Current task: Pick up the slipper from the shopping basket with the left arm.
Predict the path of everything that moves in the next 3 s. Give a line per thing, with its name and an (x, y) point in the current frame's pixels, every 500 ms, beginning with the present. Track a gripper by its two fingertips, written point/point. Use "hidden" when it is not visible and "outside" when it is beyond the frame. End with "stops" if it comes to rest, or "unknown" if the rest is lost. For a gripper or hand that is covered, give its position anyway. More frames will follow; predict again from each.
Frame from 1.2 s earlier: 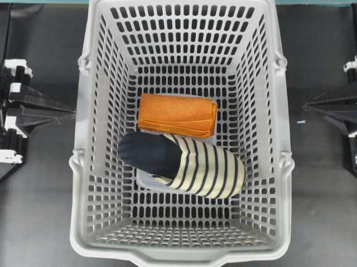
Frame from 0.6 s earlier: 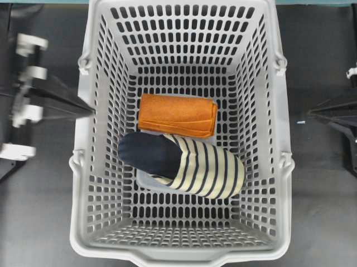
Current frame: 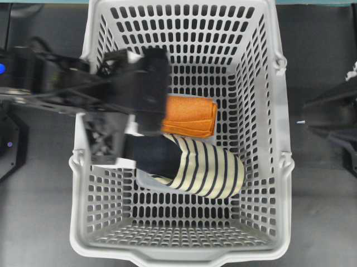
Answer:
striped slipper: (182, 166) (182, 166) (182, 166) (176, 172) (181, 158) (183, 149) (182, 150)
left gripper: (127, 85)/(120, 150) (180, 106)/(170, 170) (190, 132)/(181, 185) (183, 142)/(180, 184) (185, 133)/(182, 166) (186, 127)/(182, 156) (185, 128)/(181, 157)
right gripper: (304, 104)/(307, 129) (306, 100)/(310, 137) (305, 99)/(309, 135) (305, 99)/(310, 135) (306, 98)/(311, 134) stops

